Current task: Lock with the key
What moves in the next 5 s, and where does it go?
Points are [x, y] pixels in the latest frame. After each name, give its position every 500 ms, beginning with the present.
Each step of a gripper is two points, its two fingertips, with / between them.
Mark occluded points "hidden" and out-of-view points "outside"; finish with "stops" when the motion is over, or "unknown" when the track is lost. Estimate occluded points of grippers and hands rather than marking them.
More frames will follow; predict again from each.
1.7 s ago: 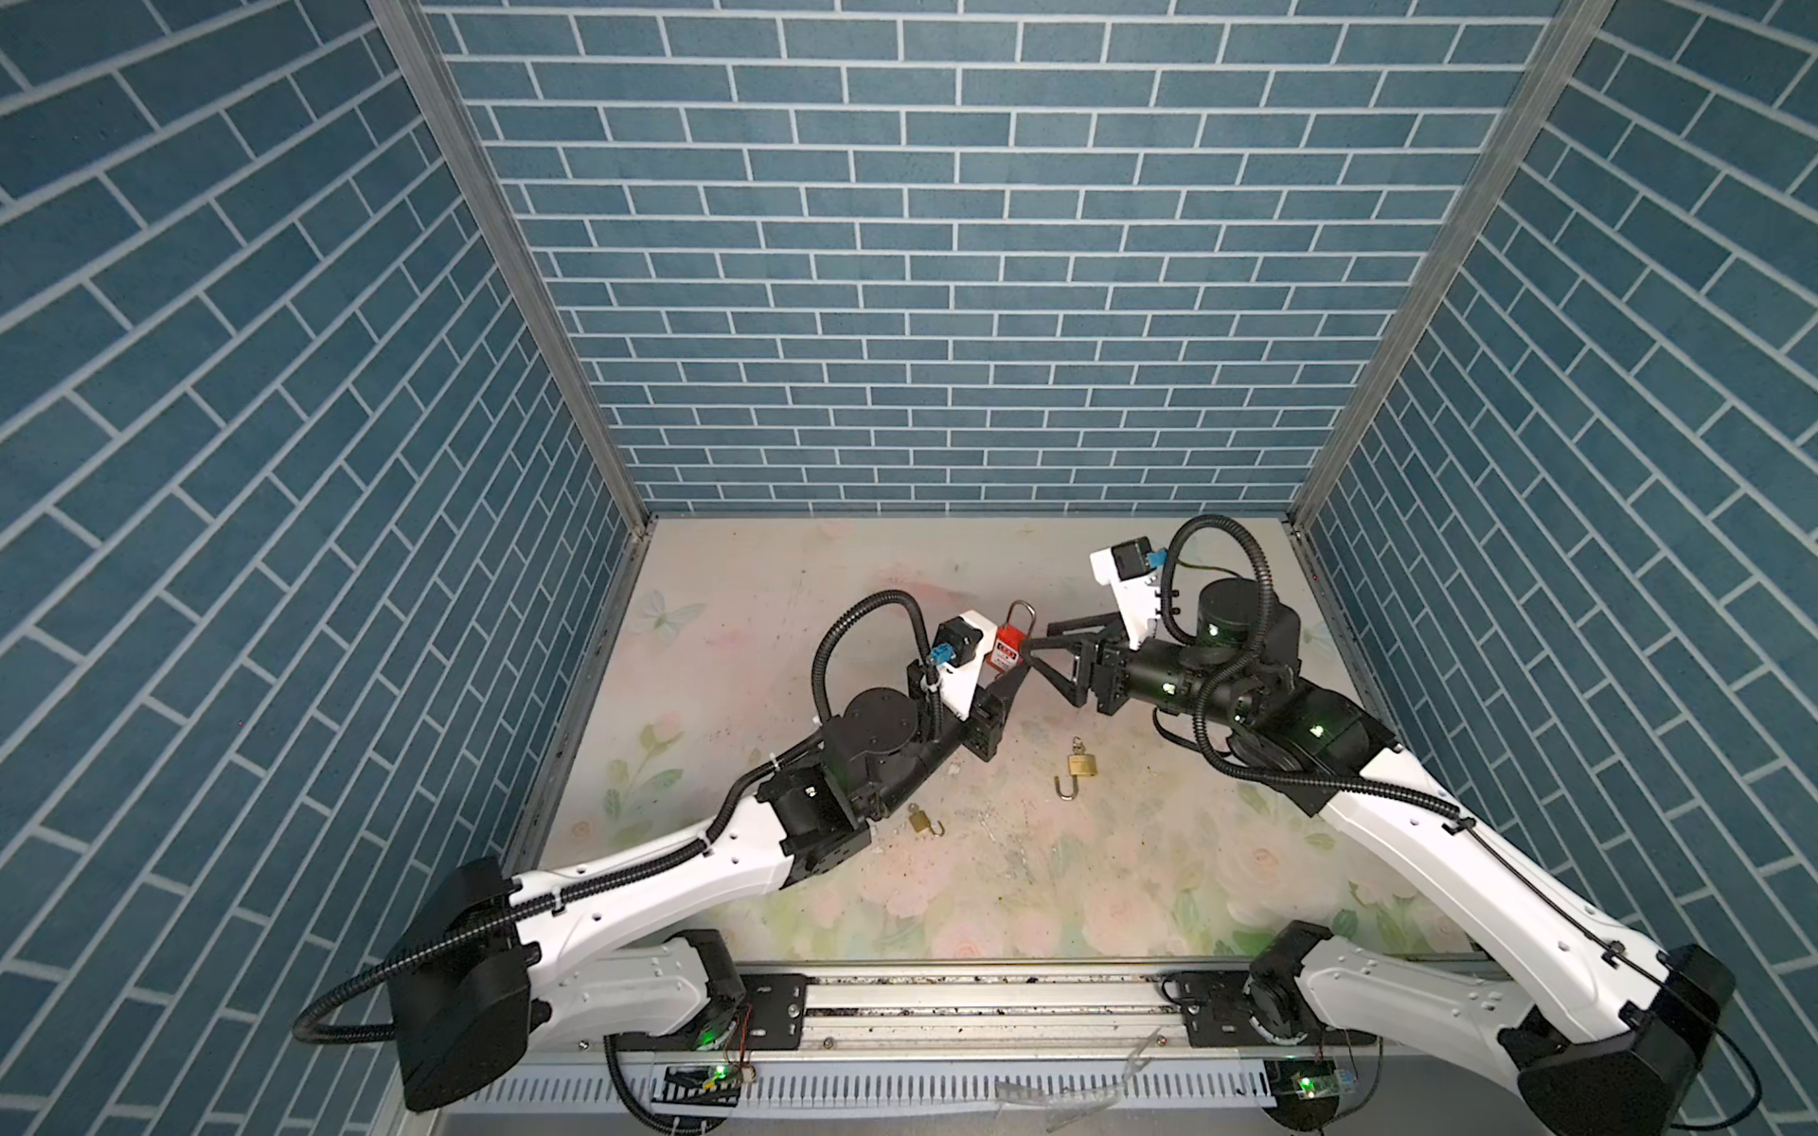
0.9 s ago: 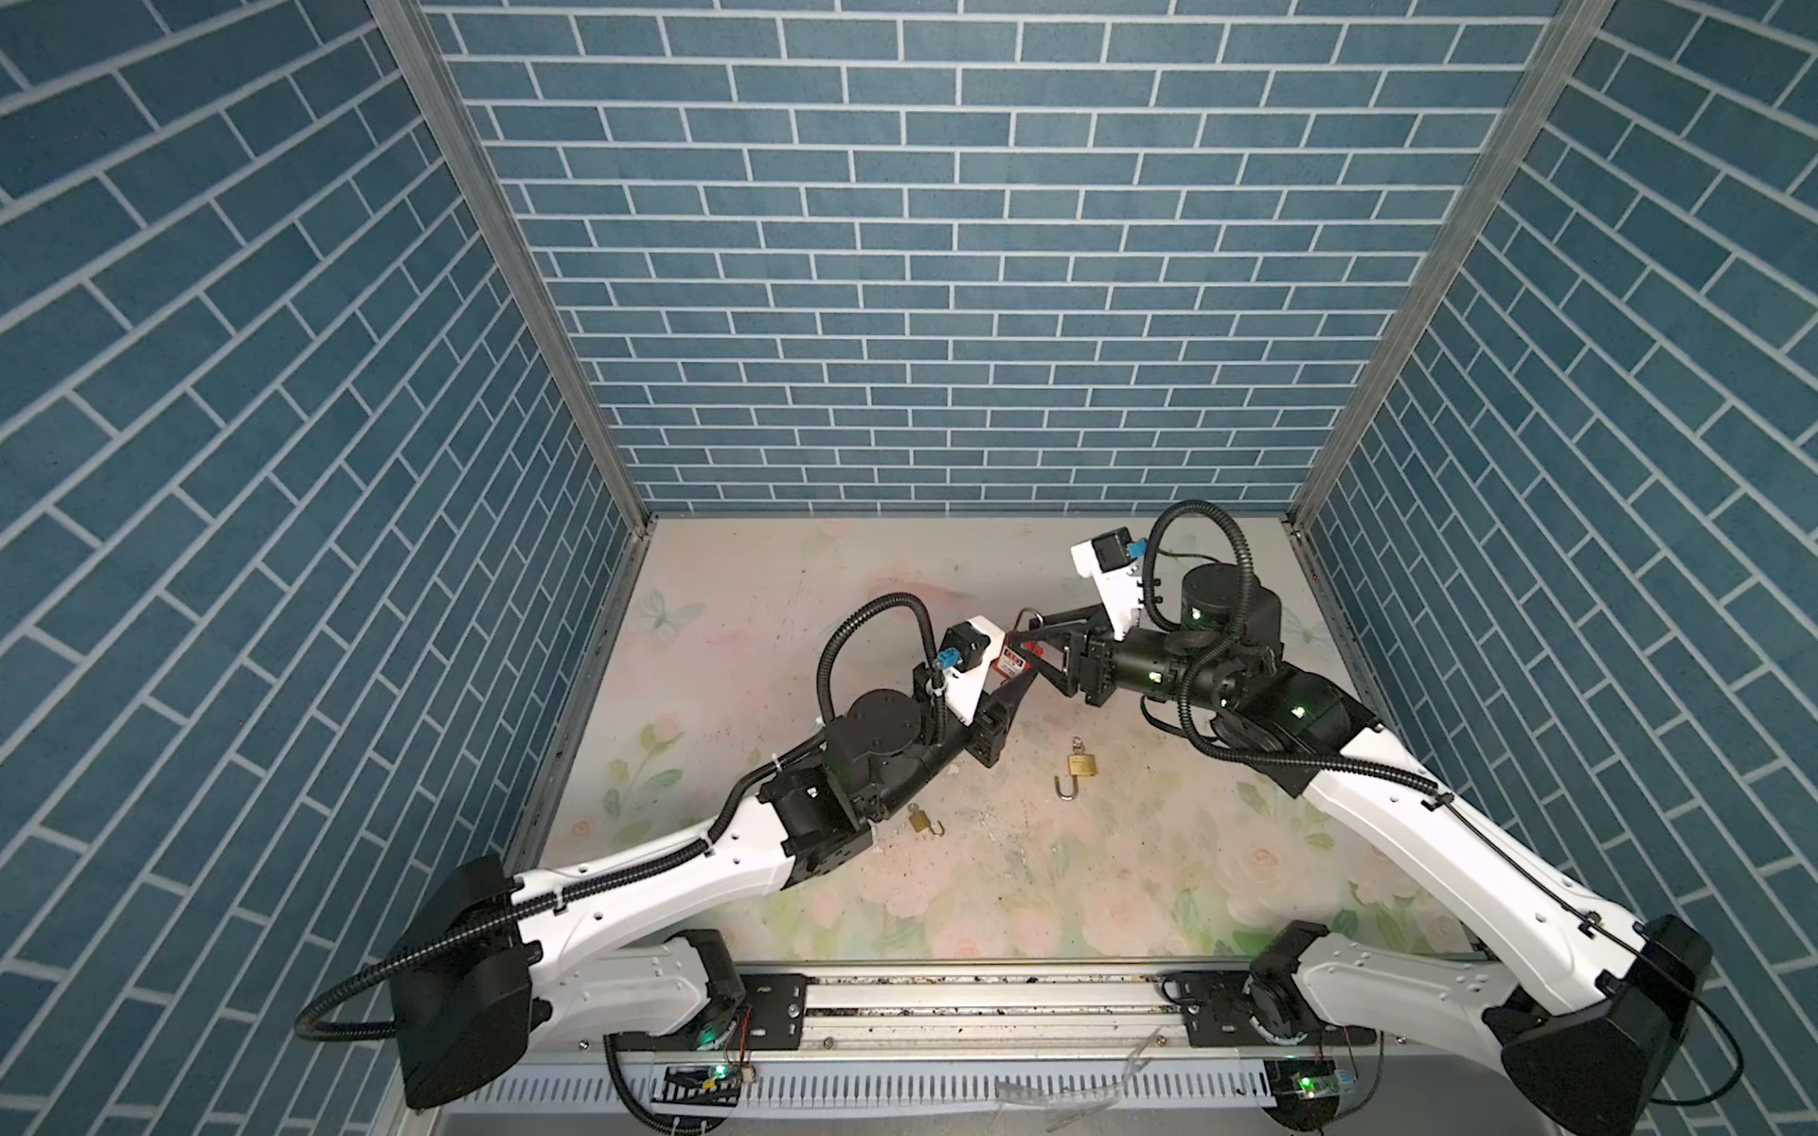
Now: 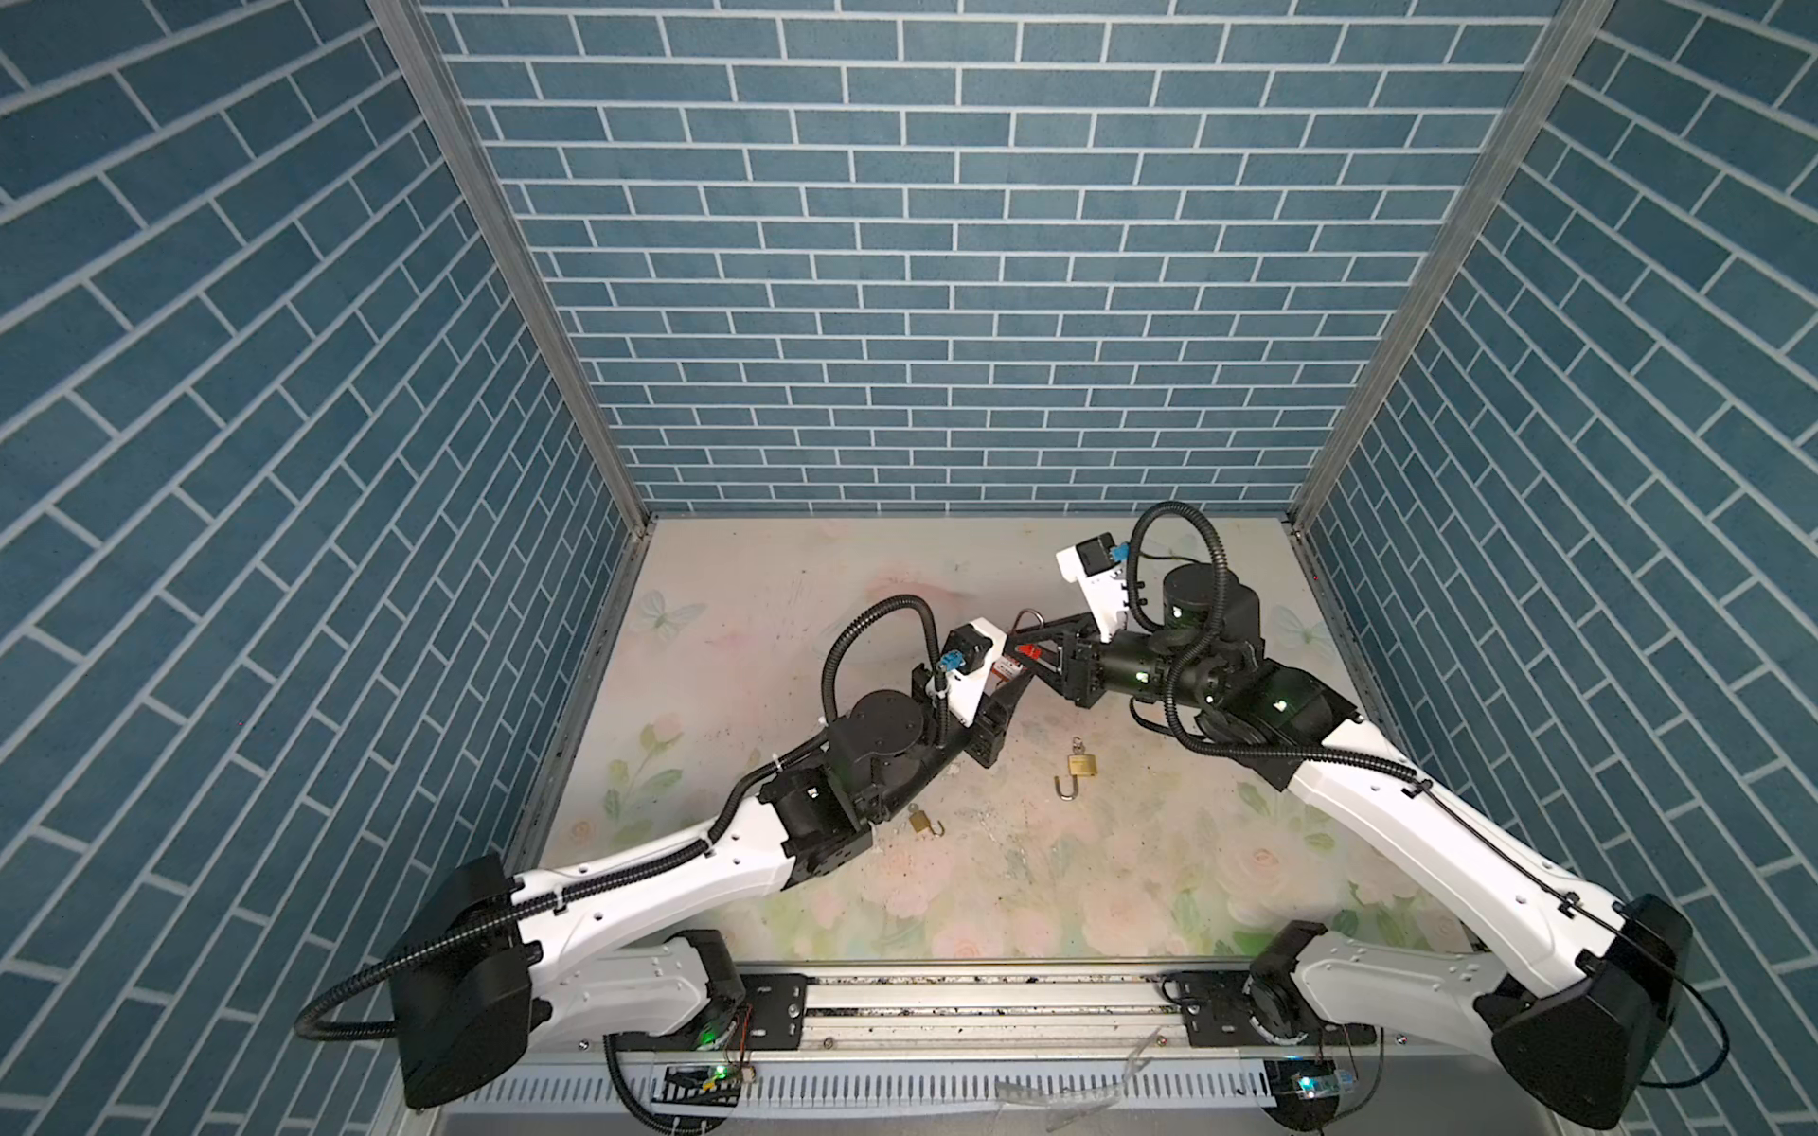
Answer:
red padlock: [1023, 648] [1054, 625] [1065, 626] [1062, 631] [1063, 633] [1067, 631] [1061, 635] [1057, 631] [1118, 589] [1091, 598] [1047, 652]
silver key: hidden hidden [1036, 663] [1031, 667] [1034, 667] [1039, 667] [1027, 662] [1020, 652] [991, 638] [950, 622] [932, 636]
robot's left gripper: [1004, 647]/[1032, 668] [968, 649]/[1018, 690] [990, 678]/[1015, 698] [1014, 672]/[1028, 682] [1029, 661]/[1038, 668] [1037, 664]/[1039, 665] [1020, 658]/[1021, 659] [1008, 649]/[1009, 650] [968, 638]/[968, 639] [920, 624]/[922, 625] [916, 642]/[918, 643]
robot's right gripper: [1006, 643]/[1015, 637] [1058, 602]/[1066, 597] [1057, 621]/[1062, 618] [1059, 620]/[1063, 617] [1058, 622]/[1061, 619] [1061, 618]/[1064, 615] [1058, 627]/[1060, 621] [1056, 621]/[1057, 614] [1129, 575]/[1131, 571] [1090, 571]/[1097, 572] [1038, 641]/[1046, 646]

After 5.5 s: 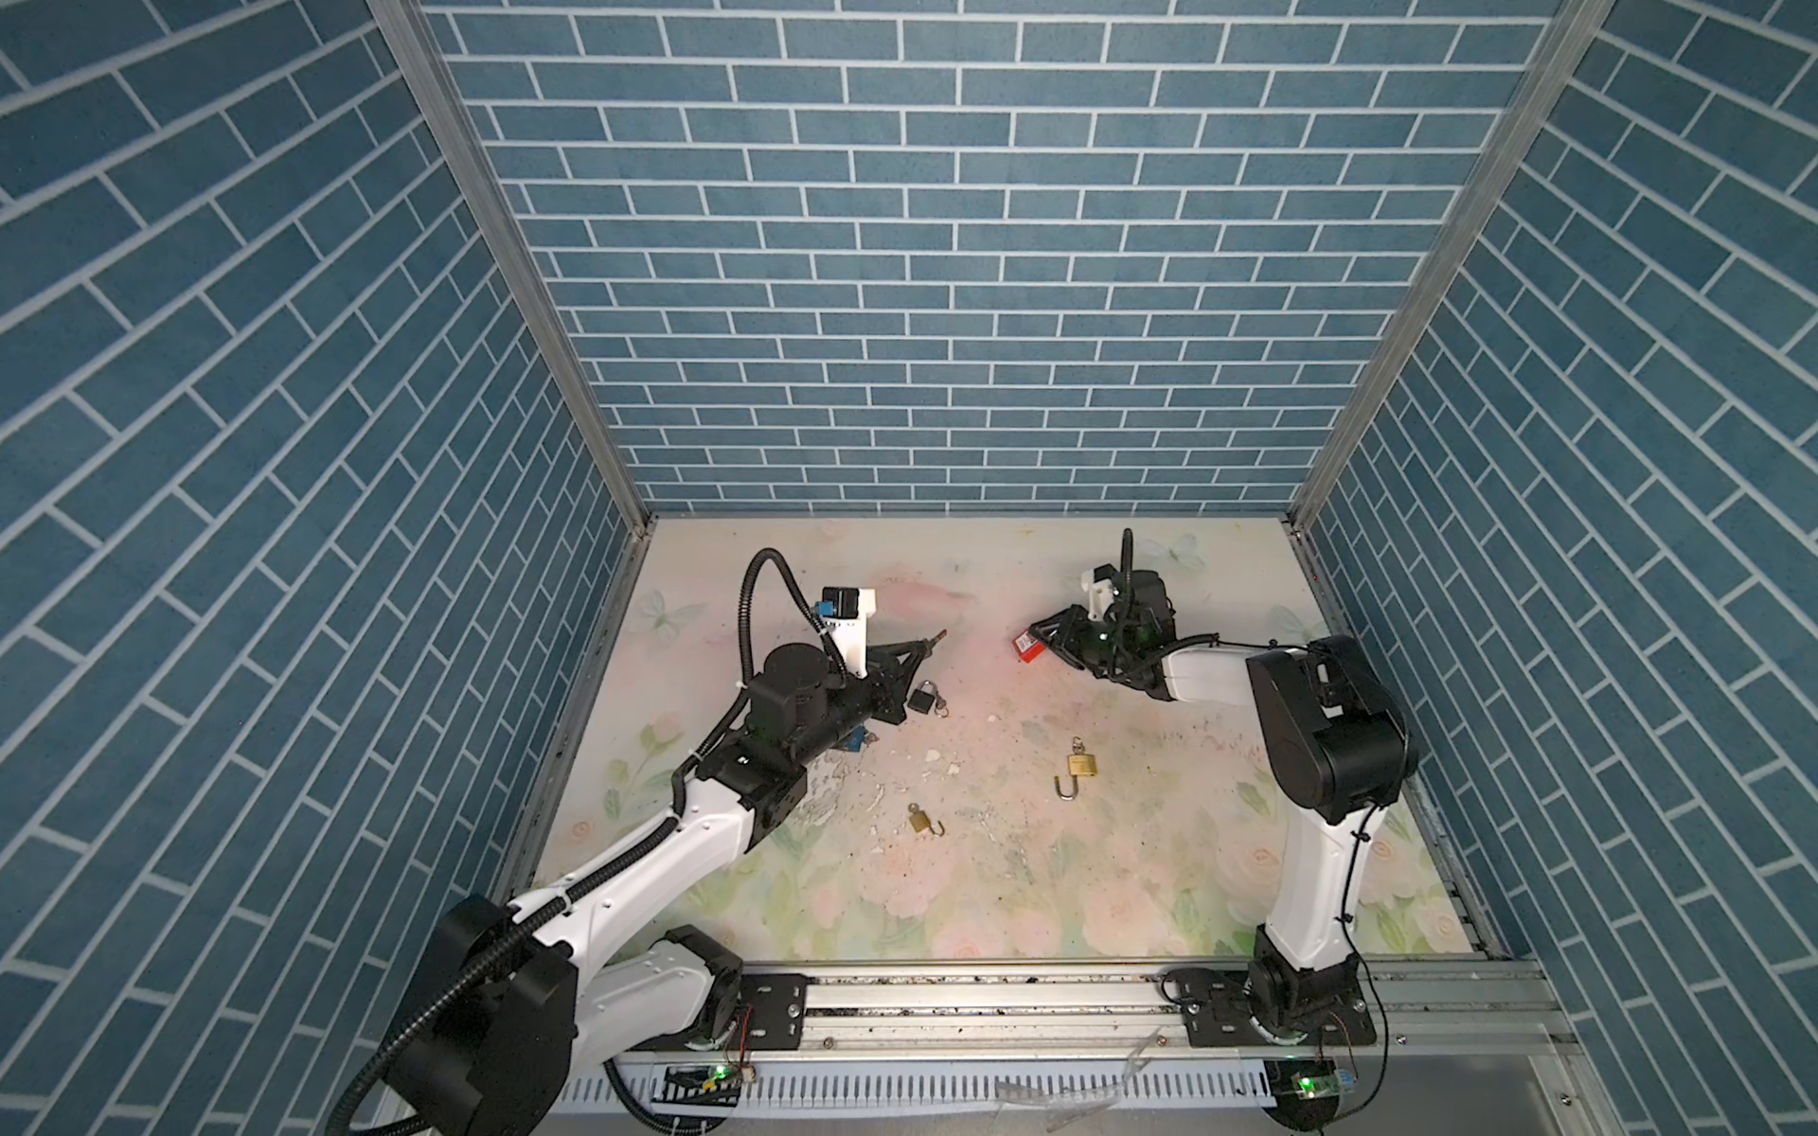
silver key: [937, 639] [930, 628] [918, 622] hidden hidden hidden hidden hidden hidden hidden [1006, 667]
robot's left gripper: [921, 645]/[923, 645] [917, 640]/[919, 640] [902, 634]/[904, 634] [942, 651]/[944, 651] [980, 656]/[982, 655] [994, 663]/[995, 662] [999, 662]/[1001, 661] [1001, 661]/[1004, 660] [998, 665]/[1009, 661] [977, 658]/[1002, 647] [906, 559]/[970, 552]
robot's right gripper: [1029, 629]/[1037, 635] [1024, 635]/[1034, 644] [1048, 632]/[1070, 652] [1091, 629]/[1116, 645] [1126, 667]/[1151, 681] [1131, 666]/[1156, 680] [1132, 666]/[1156, 680] [1133, 667]/[1158, 681] [1134, 667]/[1158, 682] [1132, 669]/[1156, 683] [1115, 674]/[1143, 679]

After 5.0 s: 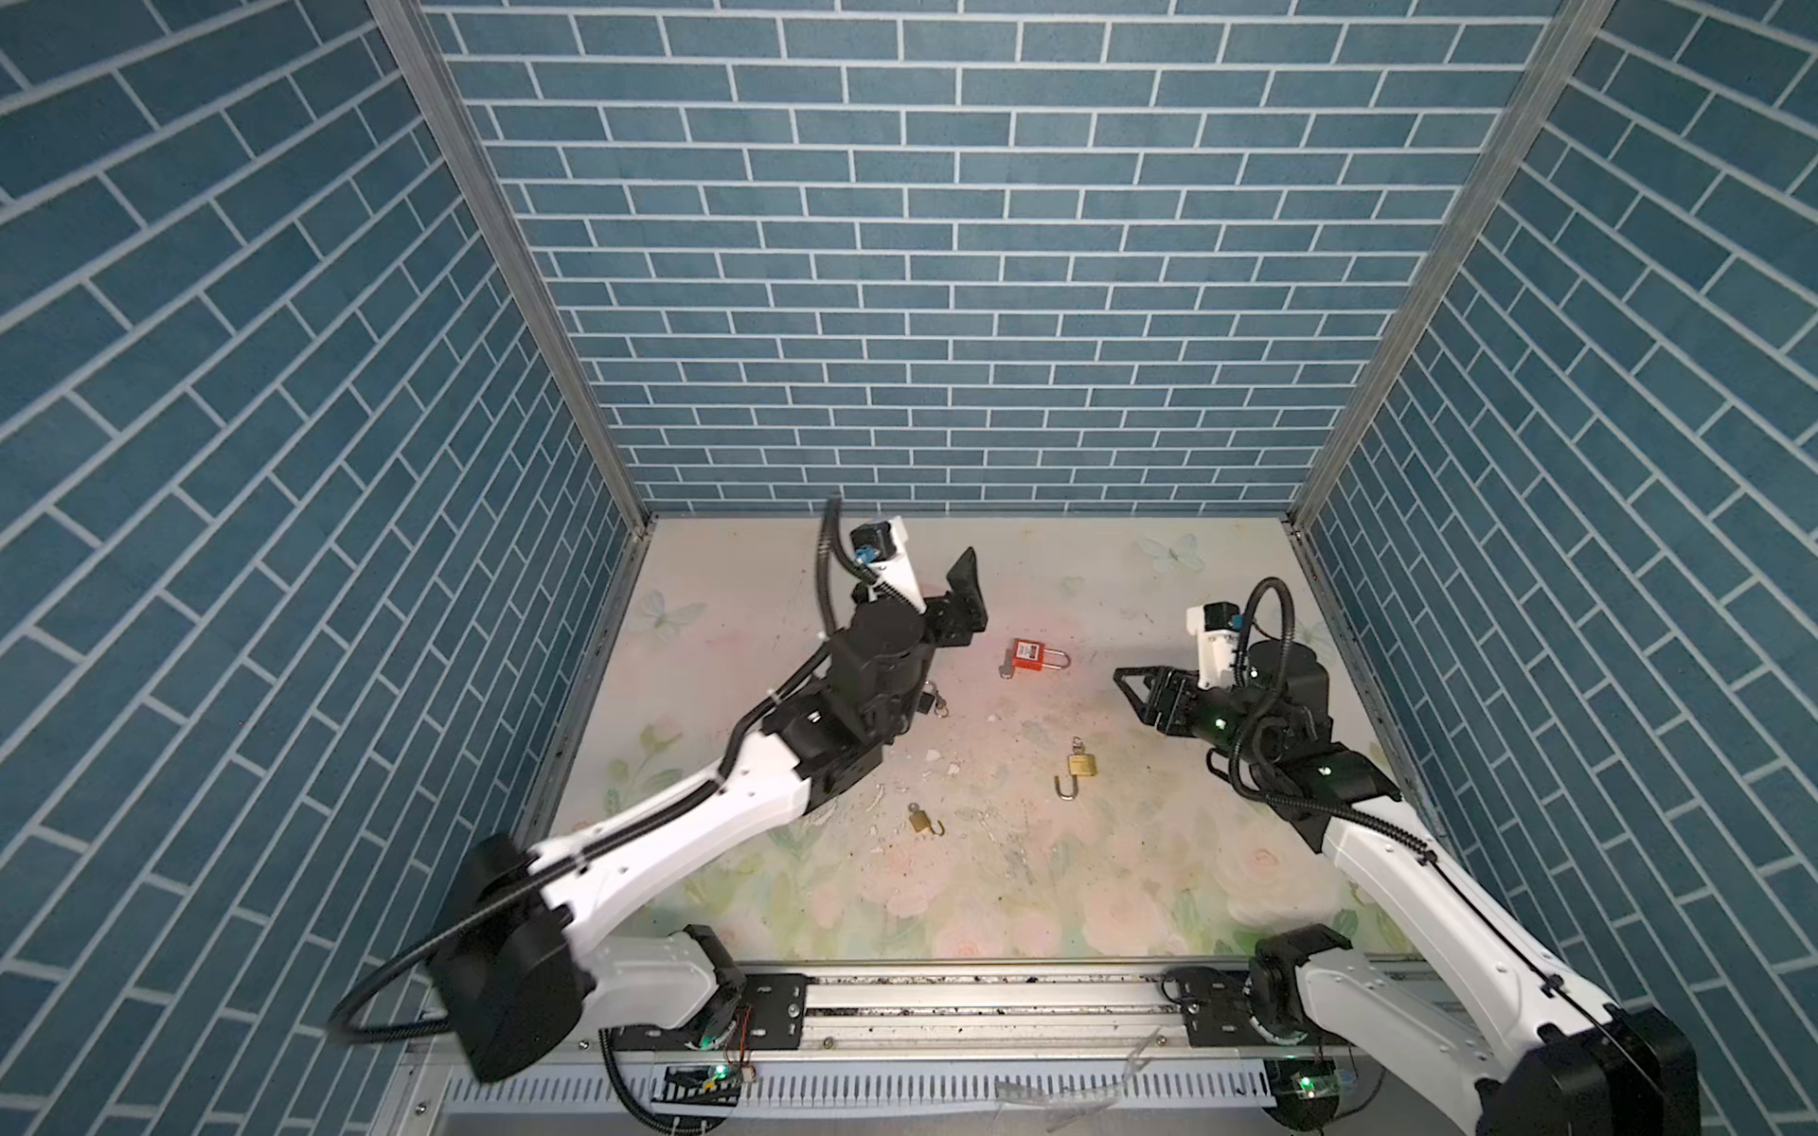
robot's left gripper: [906, 559]/[970, 552] [784, 680]/[842, 663] [860, 717]/[917, 740] [911, 749]/[911, 822] [918, 809]/[904, 858] [931, 815]/[924, 840] [948, 796]/[944, 821] [960, 762]/[959, 802] [921, 773]/[919, 821] [919, 795]/[915, 839] [924, 799]/[921, 828]
robot's right gripper: [1115, 674]/[1143, 679] [1031, 764]/[1062, 750] [1030, 793]/[1067, 782] [1044, 802]/[1078, 792] [1053, 822]/[1087, 813] [1055, 833]/[1089, 825] [1052, 836]/[1084, 827] stops

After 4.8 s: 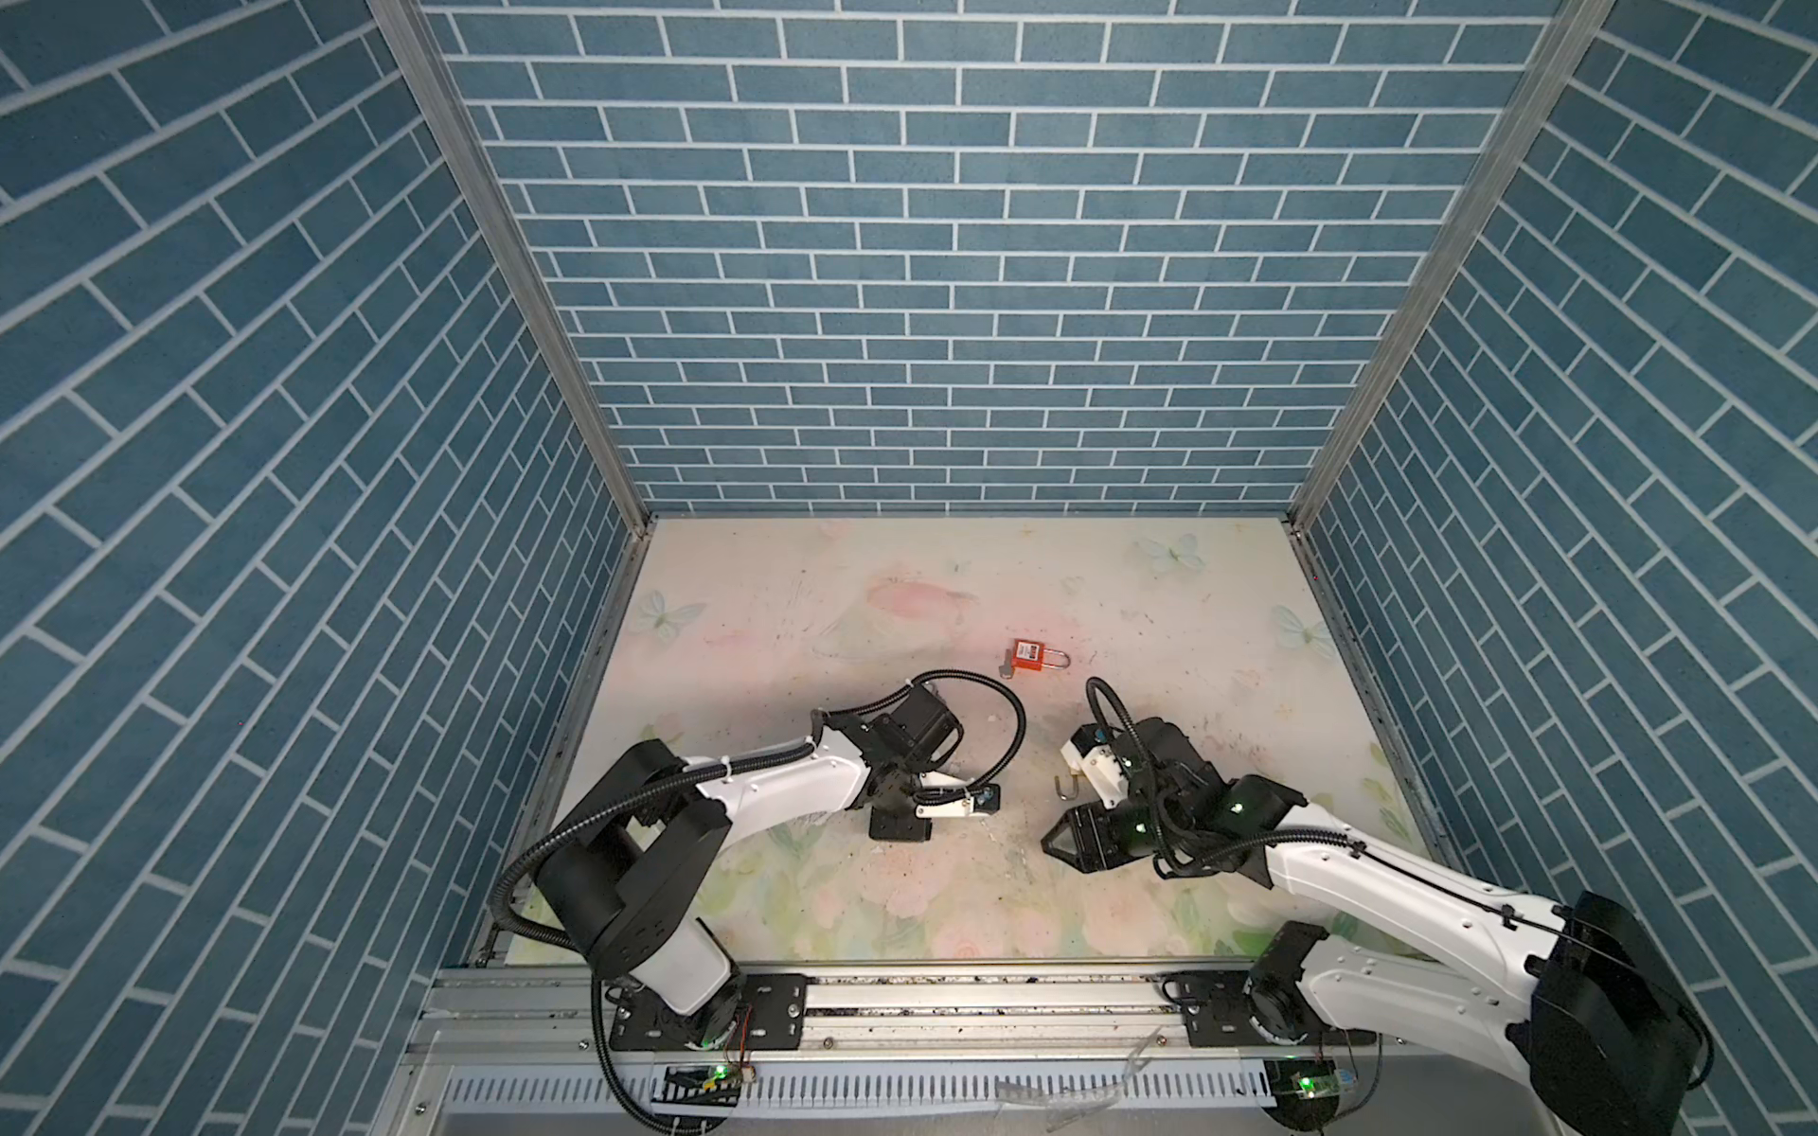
robot's left gripper: [924, 797]/[920, 832] [924, 802]/[923, 825] [926, 806]/[925, 830] [926, 812]/[925, 827] [946, 789]/[948, 805] [1005, 763]/[1007, 781] [1023, 759]/[1023, 777] stops
robot's right gripper: [1044, 845]/[1074, 837] [1044, 845]/[1074, 836] [1045, 846]/[1074, 838] [1046, 844]/[1076, 836] [1053, 801]/[1083, 791] [1054, 703]/[1085, 696] [1026, 743]/[1055, 733] [1033, 751]/[1063, 743] [1047, 747]/[1076, 739] [1046, 763]/[1059, 755] [1049, 761]/[1051, 761]

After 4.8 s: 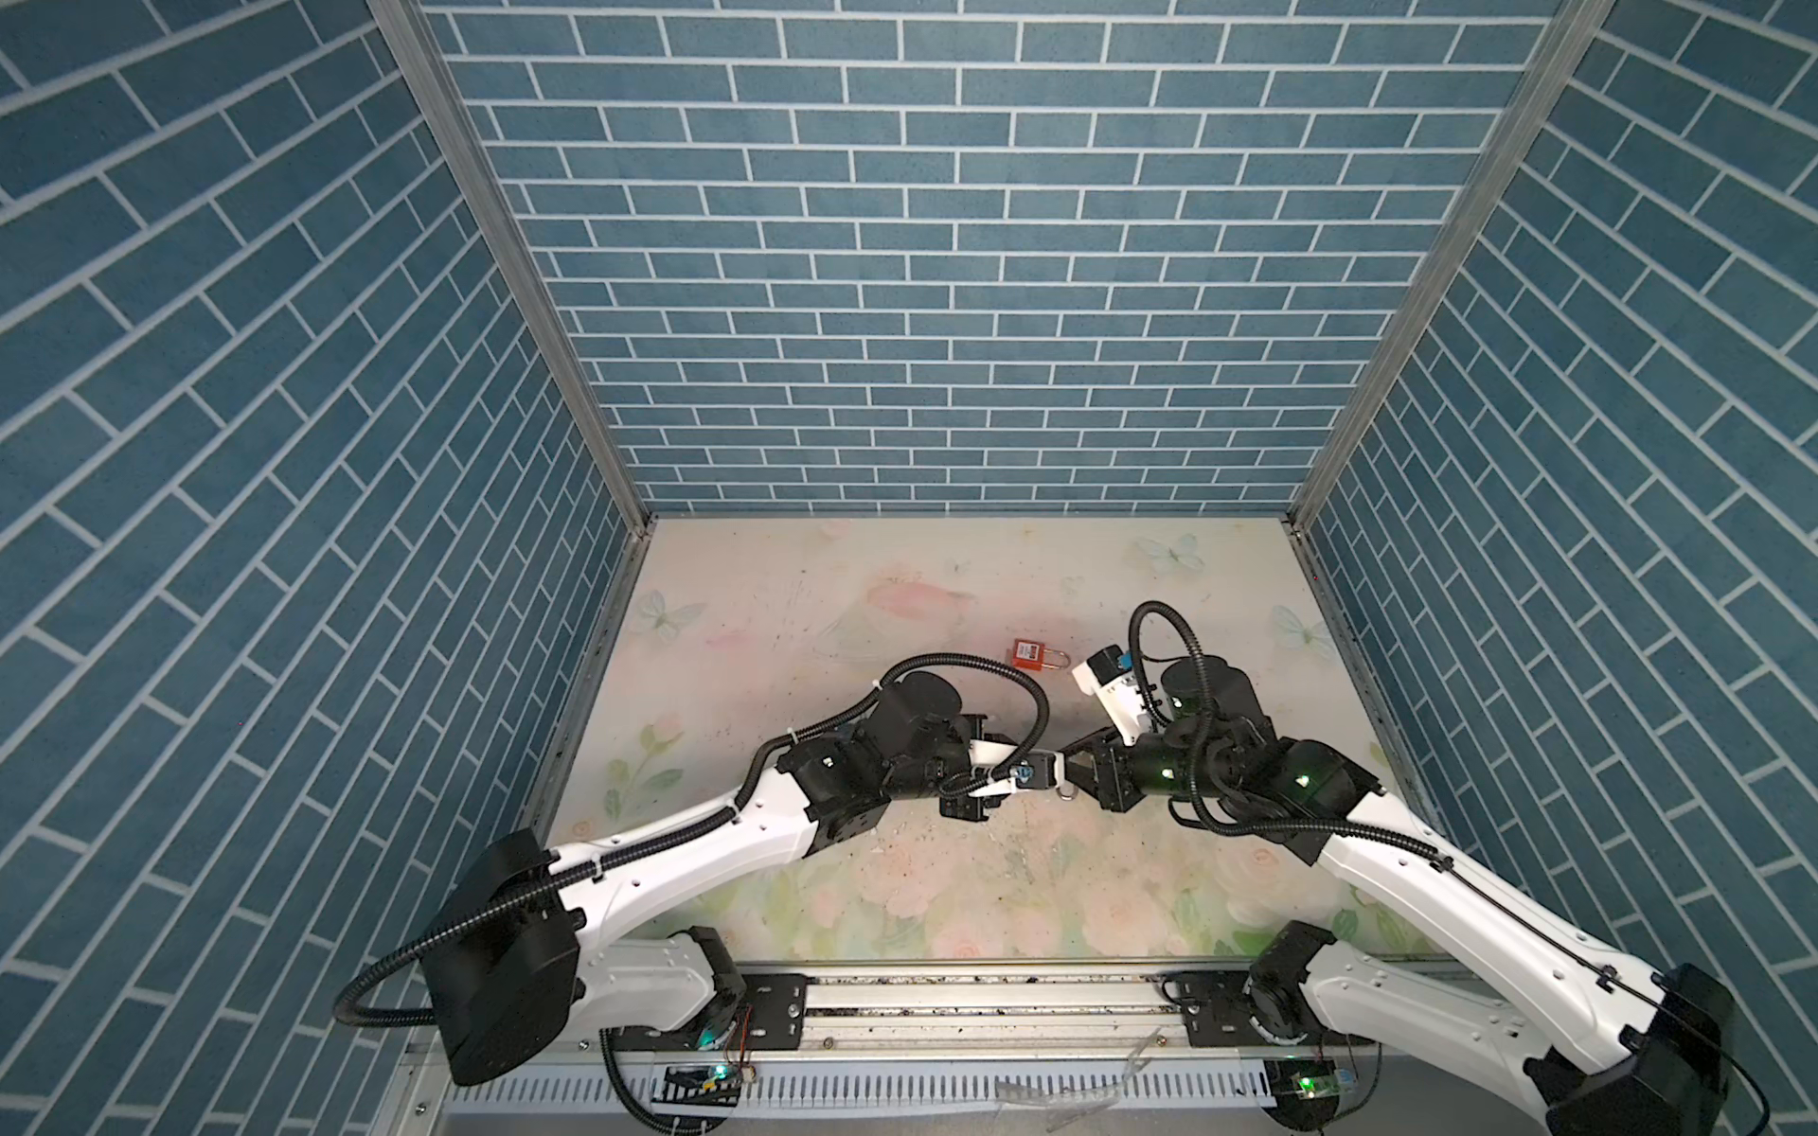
robot's left gripper: [1032, 754]/[1032, 772] [1031, 751]/[1031, 769] [1022, 736]/[1024, 754] [1020, 733]/[1023, 750] [1018, 741]/[1020, 758] [1021, 740]/[1023, 757] [1017, 733]/[1021, 749] [1016, 724]/[1022, 740] [1025, 733]/[1031, 749] [1014, 754]/[1021, 770] [987, 675]/[999, 680]
robot's right gripper: [1048, 763]/[1054, 760] [1047, 759]/[1048, 759] [1037, 746]/[1038, 746] [1033, 742]/[1034, 742] [1029, 748]/[1030, 748] [1028, 747]/[1029, 747] [1022, 740]/[1023, 740] [1020, 731]/[1021, 731] [1038, 728]/[1039, 727] [1064, 679]/[1074, 676] [1075, 732]/[1089, 726]

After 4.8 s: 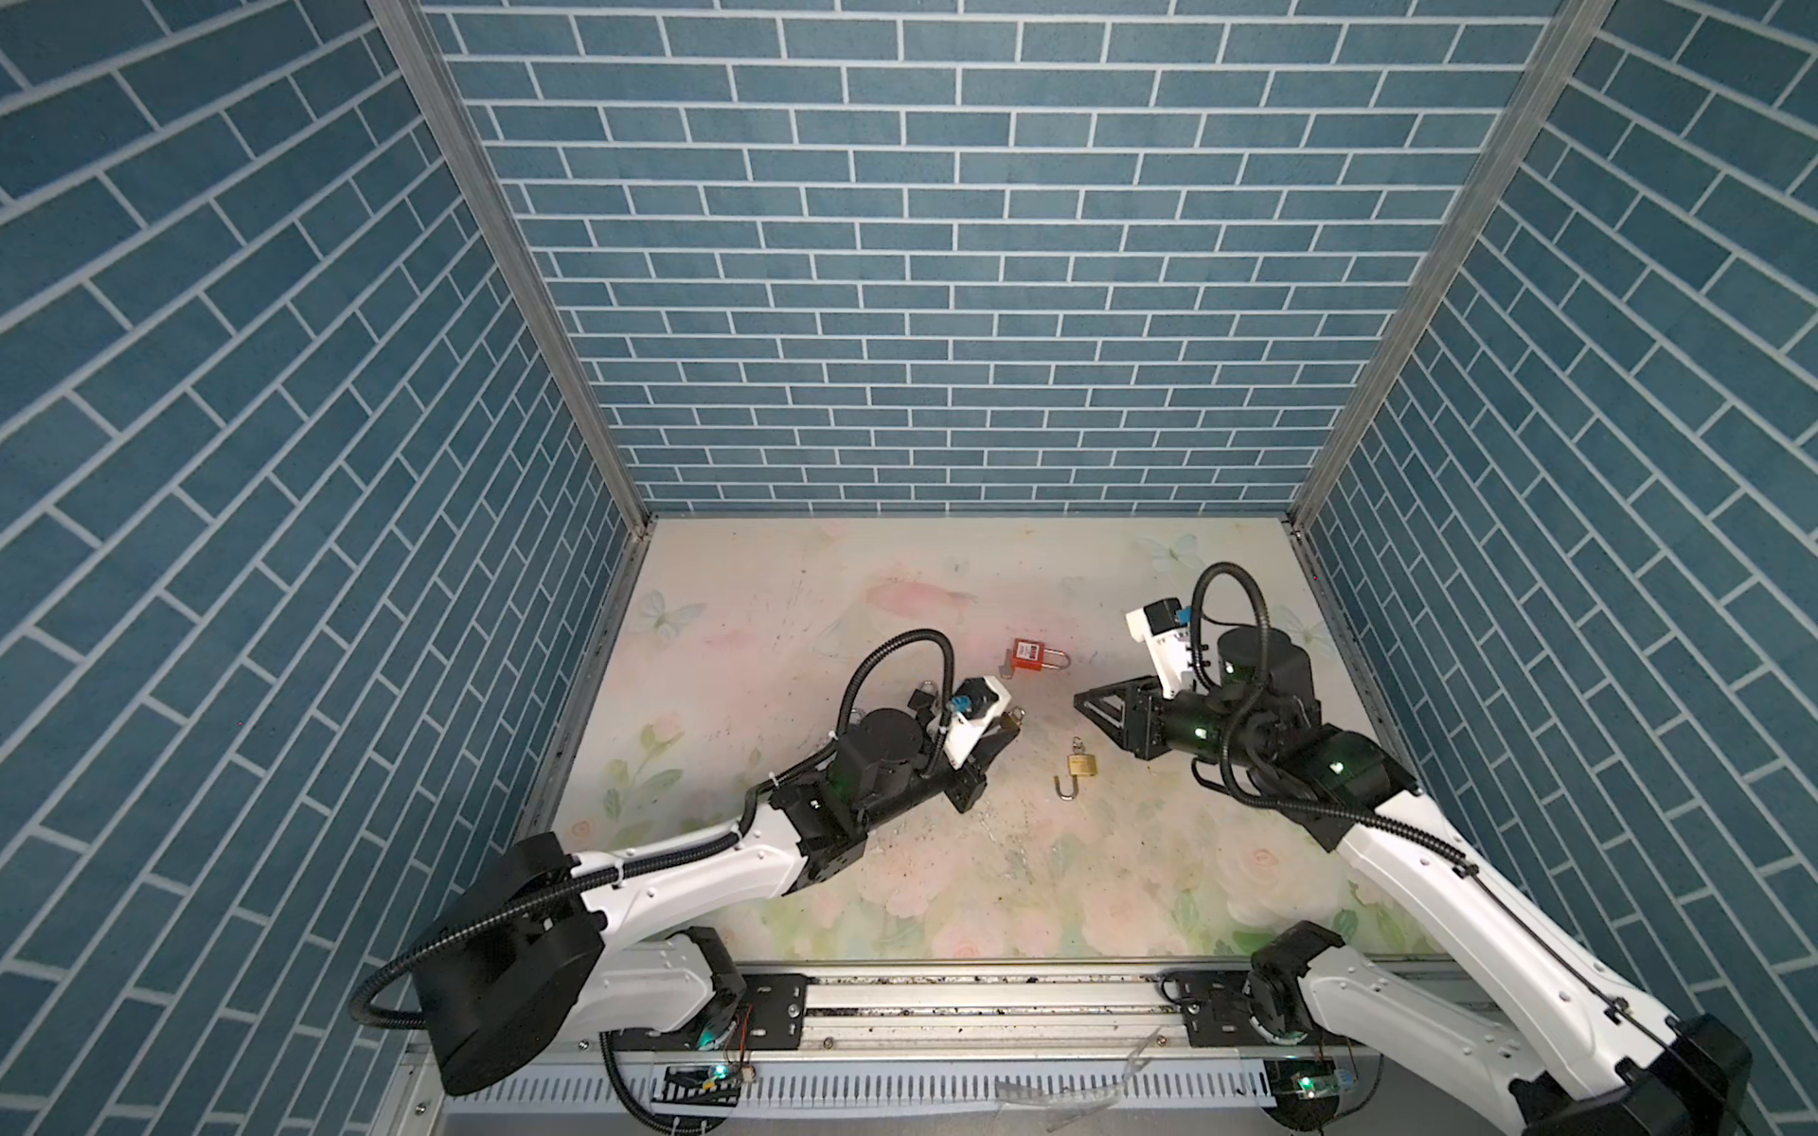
robot's left gripper: [1007, 718]/[1017, 731] [982, 674]/[990, 668] [993, 673]/[998, 664] [994, 676]/[999, 667] [995, 677]/[1000, 668] [995, 677]/[1000, 668] [982, 666]/[987, 657] [946, 636]/[953, 628] [1007, 807]/[1022, 807] [998, 853]/[1013, 855] [999, 856]/[1014, 858]
robot's right gripper: [1075, 700]/[1088, 696] [1041, 747]/[1055, 737] [1016, 718]/[1034, 707] [998, 698]/[1014, 688] [1005, 693]/[1009, 690] [1004, 689]/[1005, 688] [1002, 696]/[1003, 695] [1044, 742]/[1045, 741] [1076, 794]/[1076, 794] [1076, 819]/[1077, 818] [1074, 828]/[1075, 828]

